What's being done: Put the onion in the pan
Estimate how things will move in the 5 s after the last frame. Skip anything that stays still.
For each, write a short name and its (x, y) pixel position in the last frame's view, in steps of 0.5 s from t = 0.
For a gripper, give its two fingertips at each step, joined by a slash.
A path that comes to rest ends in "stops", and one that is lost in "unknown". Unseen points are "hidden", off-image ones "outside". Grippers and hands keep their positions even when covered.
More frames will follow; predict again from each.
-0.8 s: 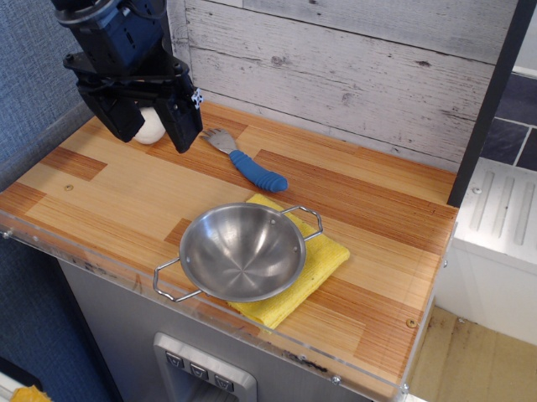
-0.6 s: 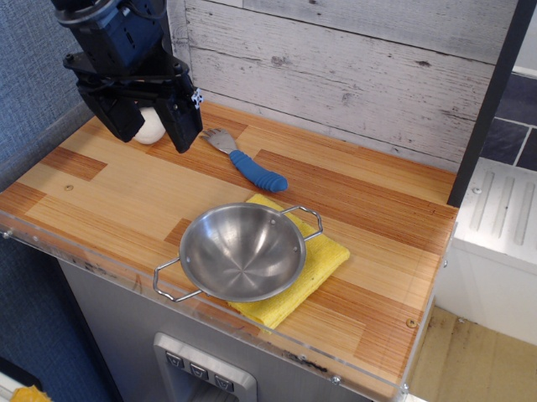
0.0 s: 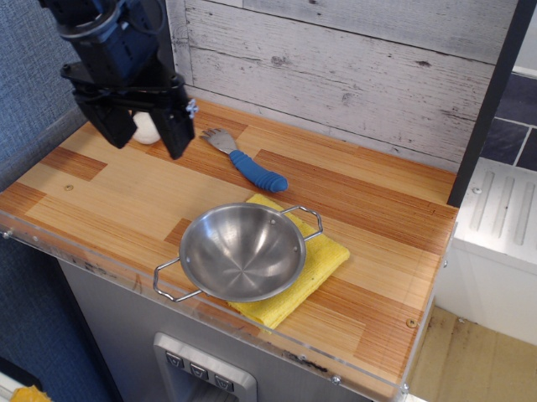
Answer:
white plush toy food with black band (onion): (149, 121) (149, 121) (149, 121) (149, 121) (149, 121) (152, 117) (178, 118) (211, 122) (236, 151) (231, 205) (232, 230)
black robot gripper: (120, 147)/(175, 157) (101, 128)/(151, 143) (108, 137)/(157, 148) (116, 144)/(162, 152) (125, 148)/(154, 153) (130, 143)/(150, 148) (151, 146)/(171, 153) (178, 153)/(197, 163) (200, 183)/(216, 196) (193, 234)/(208, 247) (194, 255)/(208, 269)

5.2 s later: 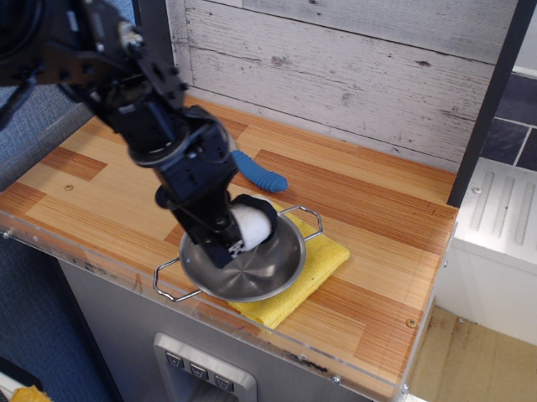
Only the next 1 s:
white plush toy food with black band (onion): (244, 228) (237, 247) (234, 252)
black robot gripper: (207, 254)/(221, 267) (214, 256)/(235, 276) (210, 224)/(242, 260)

